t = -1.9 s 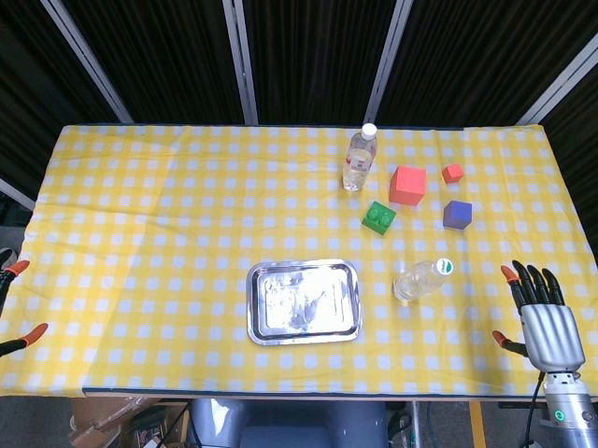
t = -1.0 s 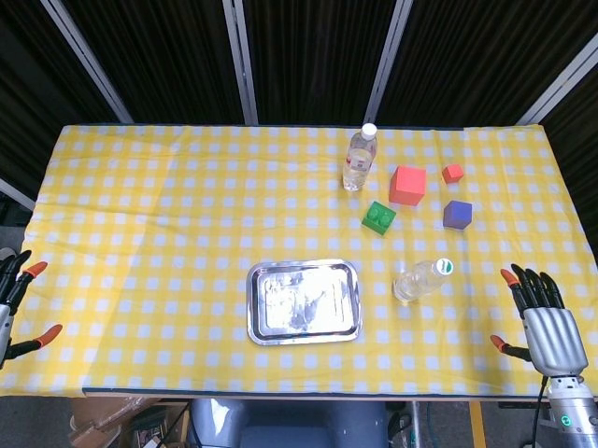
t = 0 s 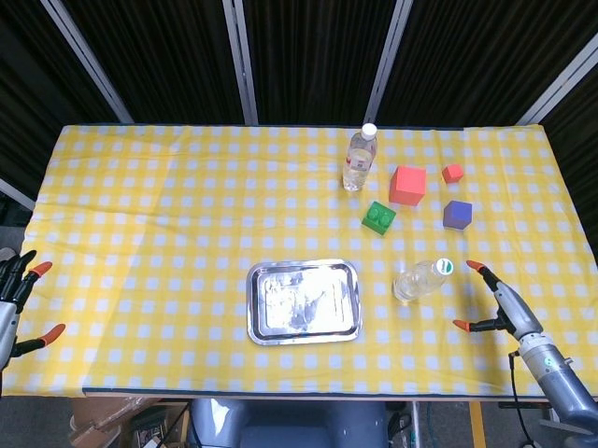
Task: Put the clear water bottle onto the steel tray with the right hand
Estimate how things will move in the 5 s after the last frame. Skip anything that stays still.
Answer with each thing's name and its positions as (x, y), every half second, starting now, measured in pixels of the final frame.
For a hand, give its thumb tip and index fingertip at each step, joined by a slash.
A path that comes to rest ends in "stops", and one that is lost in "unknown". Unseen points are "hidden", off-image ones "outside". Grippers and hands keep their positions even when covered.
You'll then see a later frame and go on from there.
clear water bottle with green and white cap: (420, 280) (420, 280) (414, 281) (414, 280) (416, 286) (415, 276) (414, 270) (409, 278) (378, 291) (350, 270) (339, 263)
left robot hand: (64, 325)/(51, 263) (64, 324)/(52, 263) (66, 324)/(55, 264) (68, 324)/(58, 266) (72, 326)/(64, 268) stops
right robot hand: (453, 321)/(466, 261) (430, 323)/(439, 265) (409, 320)/(416, 262) (402, 309)/(409, 258) (396, 298)/(401, 272) (391, 284)/(399, 265) (388, 281)/(396, 259) (382, 291)/(391, 268) (353, 307)/(359, 282) (321, 289)/(328, 262) (310, 284)/(316, 257)

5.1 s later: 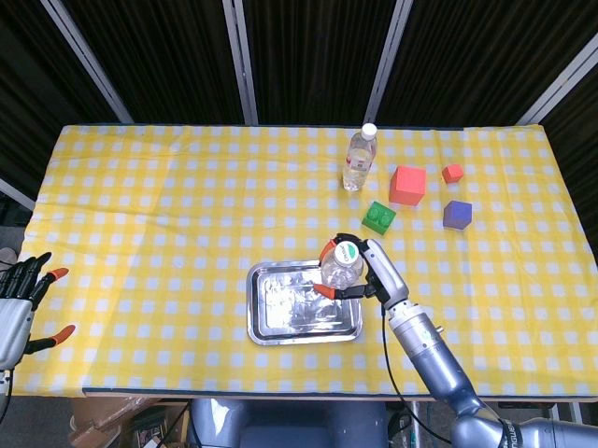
clear water bottle with green and white cap: (342, 266) (345, 276) (312, 267) (325, 282) (375, 256) (351, 270) (327, 280) (368, 258) (358, 274) (331, 290) (327, 287)
right robot hand: (314, 287)/(320, 260) (321, 294)/(326, 269) (285, 291)/(290, 262) (300, 303)/(304, 278) (348, 271)/(354, 249) (326, 290)/(331, 267) (302, 301)/(306, 277) (341, 273)/(347, 251) (333, 291)/(337, 268) (308, 307)/(312, 286) (304, 301)/(308, 283)

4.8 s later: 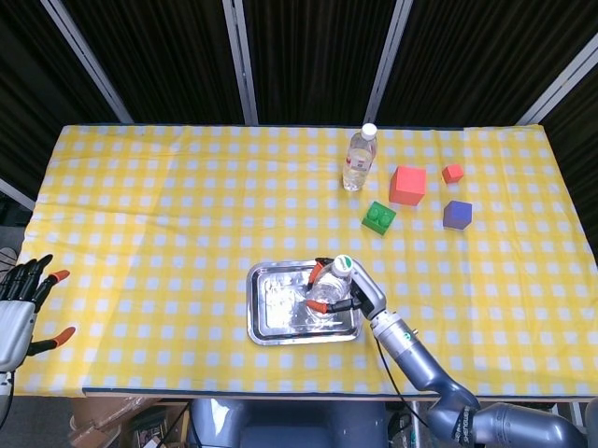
clear water bottle with green and white cap: (329, 287) (324, 288) (335, 284) (340, 289) (337, 300) (325, 313) (319, 318) (325, 303) (333, 295) (339, 302) (340, 308)
left robot hand: (75, 329)/(69, 273) (75, 329)/(70, 272) (78, 329)/(74, 273) (80, 329)/(77, 274) (82, 330)/(80, 275) (84, 330)/(82, 275) (87, 330)/(85, 275) (90, 332)/(90, 276) (92, 333)/(93, 278) (95, 334)/(96, 279) (97, 335)/(99, 280)
right robot hand: (306, 301)/(309, 283) (303, 301)/(306, 283) (317, 288)/(320, 271) (322, 295)/(326, 278) (318, 310)/(321, 292) (306, 329)/(304, 294) (299, 337)/(293, 288) (305, 324)/(301, 270) (319, 314)/(316, 256) (333, 319)/(328, 261) (351, 326)/(342, 266)

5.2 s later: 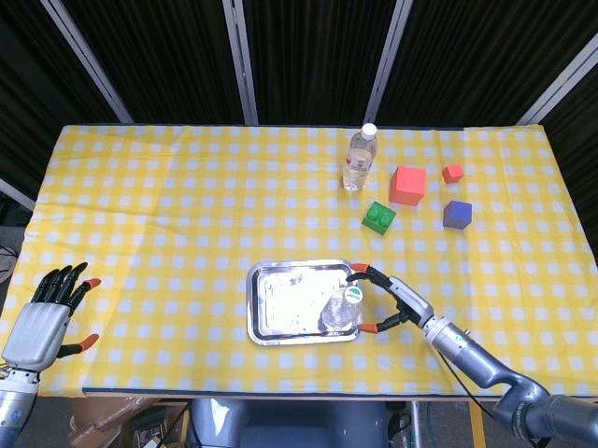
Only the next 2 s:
left robot hand: (98, 335)/(101, 280) (92, 332)/(92, 276) (89, 332)/(89, 276) (88, 332)/(88, 276) (84, 329)/(82, 273)
right robot hand: (359, 327)/(349, 266) (392, 309)/(387, 248) (439, 311)/(434, 249) (485, 325)/(485, 264) (493, 328)/(494, 268)

